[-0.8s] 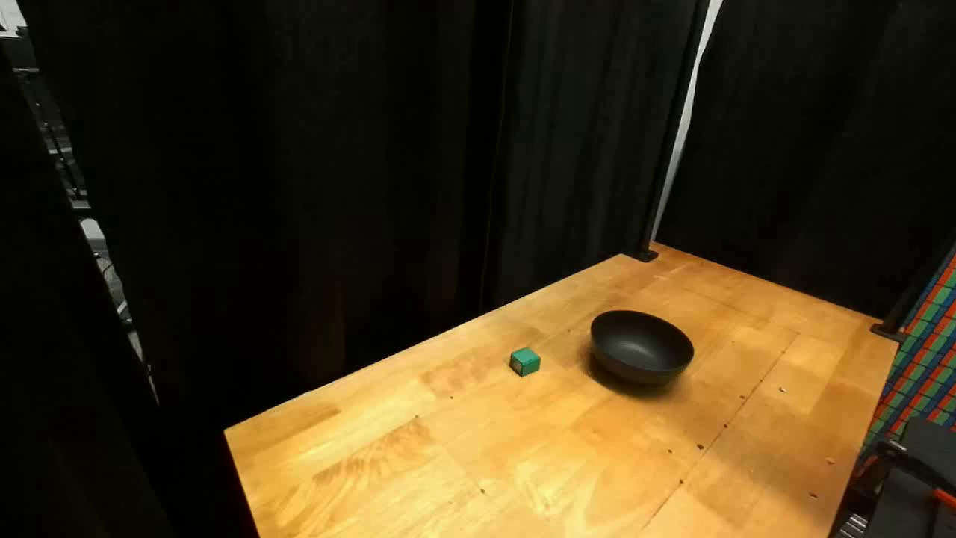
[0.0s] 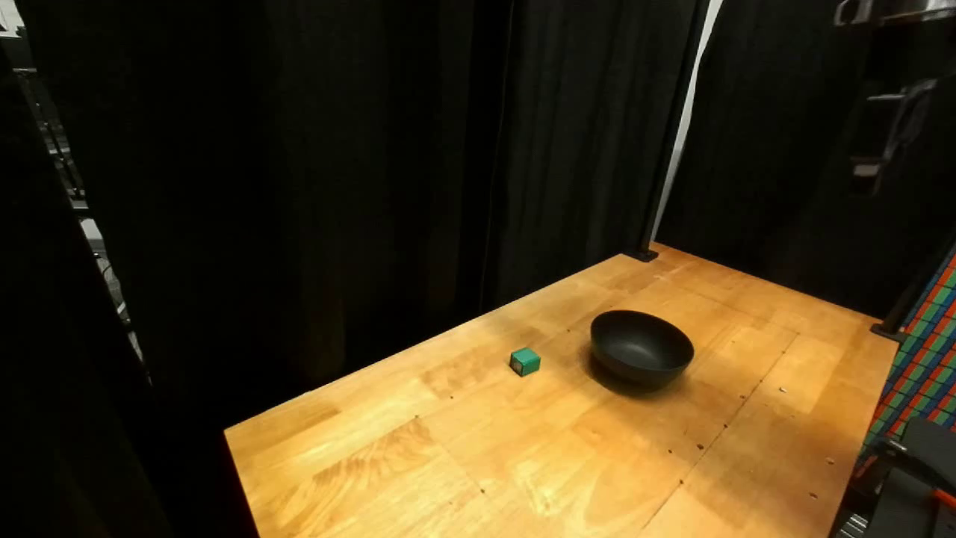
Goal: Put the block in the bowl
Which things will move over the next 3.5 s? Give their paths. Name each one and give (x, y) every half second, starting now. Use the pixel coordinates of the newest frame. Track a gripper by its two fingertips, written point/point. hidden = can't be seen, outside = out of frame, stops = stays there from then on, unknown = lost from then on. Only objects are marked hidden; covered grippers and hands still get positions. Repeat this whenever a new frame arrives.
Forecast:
green block: (524, 362) (524, 362) (524, 362) (524, 362) (524, 362) (538, 346) (594, 300) (631, 330)
gripper: (884, 176)/(863, 195) (700, 266)/(682, 292) (603, 326)/(582, 357) (559, 335)/(535, 366) (545, 349)/(524, 375) (542, 347)/(529, 362) (604, 293)/(591, 308) (657, 289)/(641, 302)

